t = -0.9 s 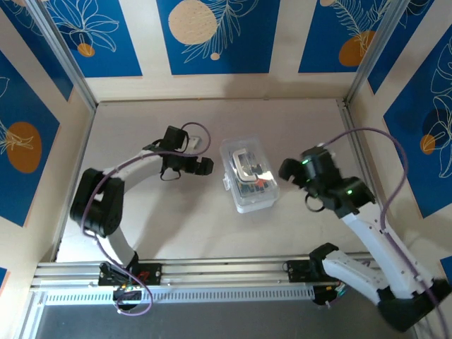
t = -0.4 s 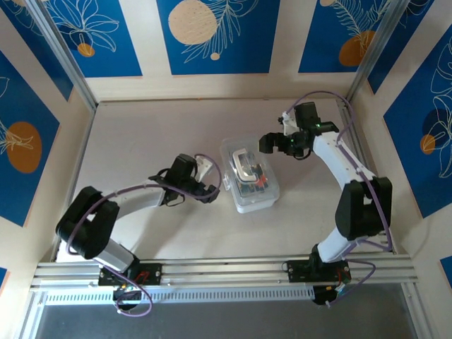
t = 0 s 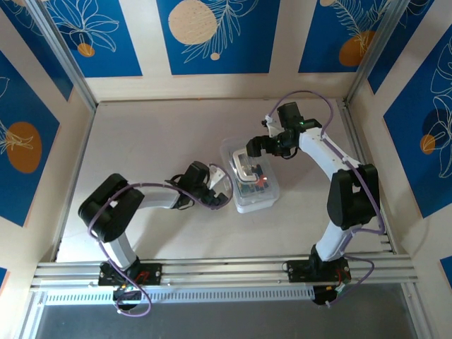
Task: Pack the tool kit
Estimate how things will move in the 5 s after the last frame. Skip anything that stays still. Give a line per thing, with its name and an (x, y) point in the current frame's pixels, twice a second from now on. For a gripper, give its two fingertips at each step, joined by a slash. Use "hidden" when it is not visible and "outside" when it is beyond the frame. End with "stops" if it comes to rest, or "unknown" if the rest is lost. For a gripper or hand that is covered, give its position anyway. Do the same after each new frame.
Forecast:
robot's left gripper: (208, 181)/(224, 197) (211, 178)/(227, 194) (207, 175)/(224, 189) (196, 171)/(216, 184) (189, 168)/(209, 181) (188, 164)/(209, 177) (192, 157)/(213, 170) (197, 153)/(218, 165) (201, 158)/(216, 162) (211, 168)/(221, 169) (214, 171)/(220, 171)

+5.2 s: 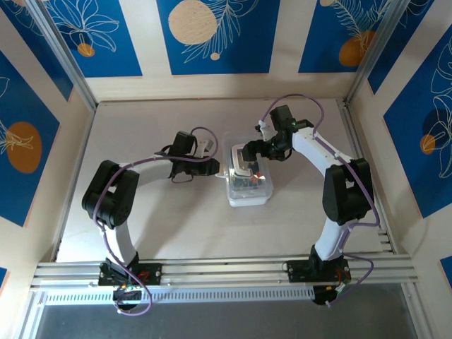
robot's left gripper: (216, 170)/(220, 170) (215, 169)/(217, 169) (214, 165)/(219, 165) (220, 162)/(225, 162) (222, 161)/(226, 161) (223, 165)/(228, 164) (224, 165)/(228, 164) (225, 165)/(228, 164) (197, 141)/(215, 143) (130, 172)/(156, 171) (127, 166)/(151, 165)
robot's right gripper: (245, 159)/(264, 158) (245, 159)/(264, 158) (245, 159)/(264, 158) (245, 160)/(264, 158) (245, 160)/(264, 158) (246, 159)/(265, 158) (246, 159)/(265, 158) (245, 159)/(264, 158) (263, 143)/(282, 145) (287, 169)/(311, 169) (288, 162)/(310, 163)

